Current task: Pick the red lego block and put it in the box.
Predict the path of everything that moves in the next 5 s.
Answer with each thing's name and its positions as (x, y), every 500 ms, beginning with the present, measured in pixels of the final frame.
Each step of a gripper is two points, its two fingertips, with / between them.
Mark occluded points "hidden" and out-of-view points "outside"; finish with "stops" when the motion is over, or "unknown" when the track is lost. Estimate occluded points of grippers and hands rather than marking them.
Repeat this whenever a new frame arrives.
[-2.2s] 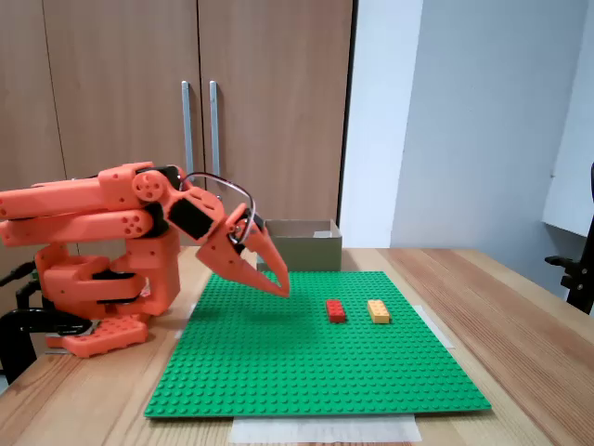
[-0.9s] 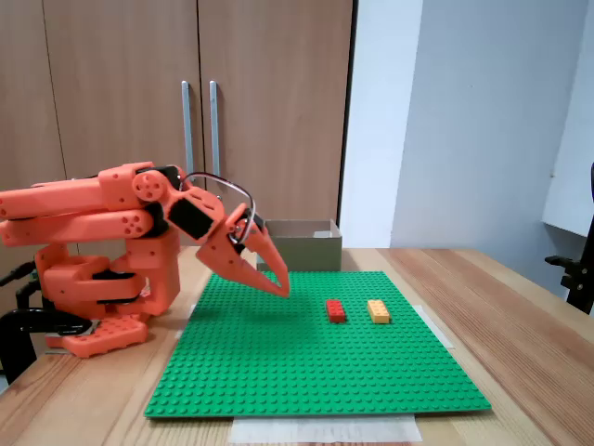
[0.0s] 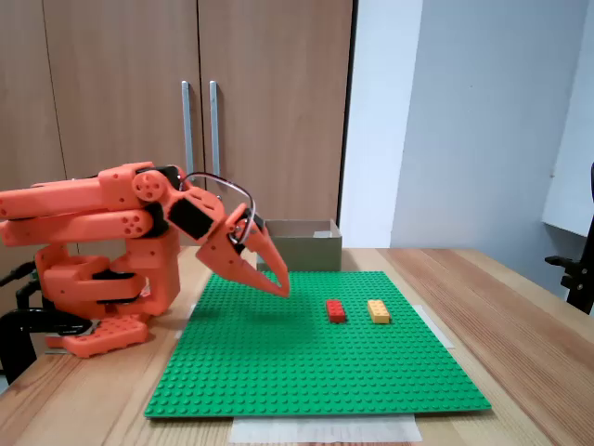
gripper: (283, 306)/(283, 306) (283, 306)/(283, 306) (283, 306)/(283, 306) (283, 306)/(283, 306) (283, 306)/(283, 306) (283, 306)/(283, 306) (283, 306)/(283, 306) (282, 306)/(282, 306) (283, 299)/(283, 299) (309, 267)/(309, 267) (322, 268)/(348, 261)

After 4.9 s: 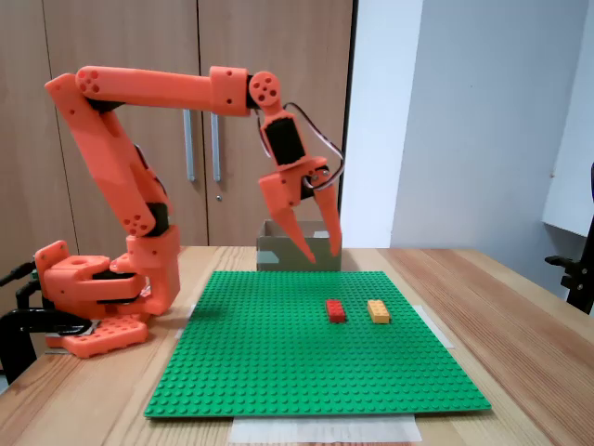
red lego block: (335, 310) (335, 310) (335, 310) (335, 310) (334, 311) (332, 311) (331, 311) (334, 289) (335, 257) (326, 210) (320, 179)
gripper: (320, 266)/(338, 260) (321, 278)/(353, 274) (315, 296)/(345, 297) (317, 315)/(347, 316) (324, 317)/(354, 317) (320, 321)/(349, 321) (318, 322)/(329, 321) (318, 313)/(328, 312) (334, 268)/(344, 265) (323, 218)/(331, 214) (319, 181)/(326, 176)

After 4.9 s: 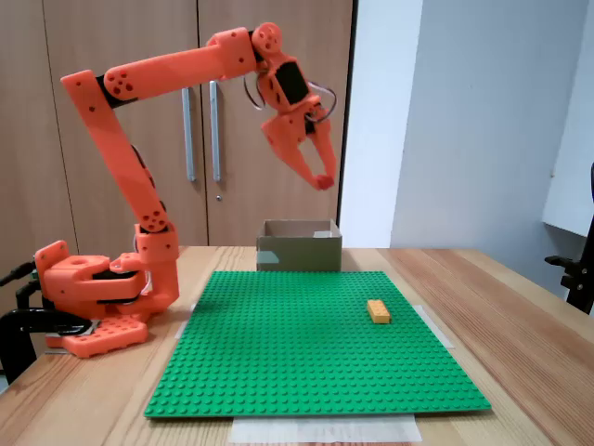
red lego block: (323, 182) (307, 168) (287, 184) (292, 192) (297, 200) hidden hidden hidden hidden hidden hidden
gripper: (322, 189)/(329, 184) (306, 174)/(312, 169) (285, 190)/(290, 184) (283, 196)/(287, 191) (292, 203)/(297, 199) (299, 222)/(304, 218) (297, 246)/(302, 243) (295, 257)/(300, 255) (295, 263)/(300, 260) (297, 263)/(306, 258) (304, 228)/(312, 221)

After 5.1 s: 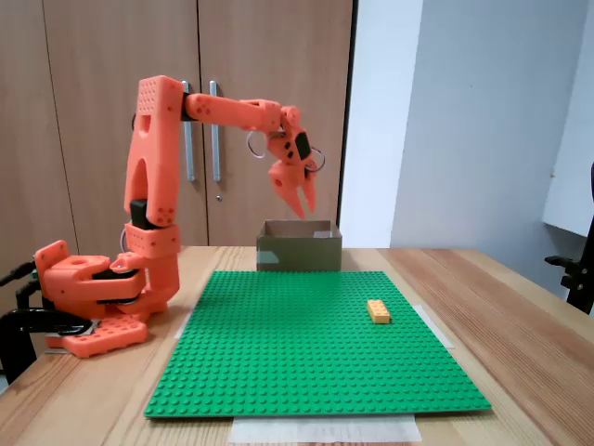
gripper: (304, 220)/(311, 213) (319, 175)/(322, 171) (345, 139)/(345, 139) (347, 149)/(347, 149) (319, 215)/(319, 215) (304, 276)/(305, 275) (292, 300)/(292, 300) (288, 303)/(288, 303) stops

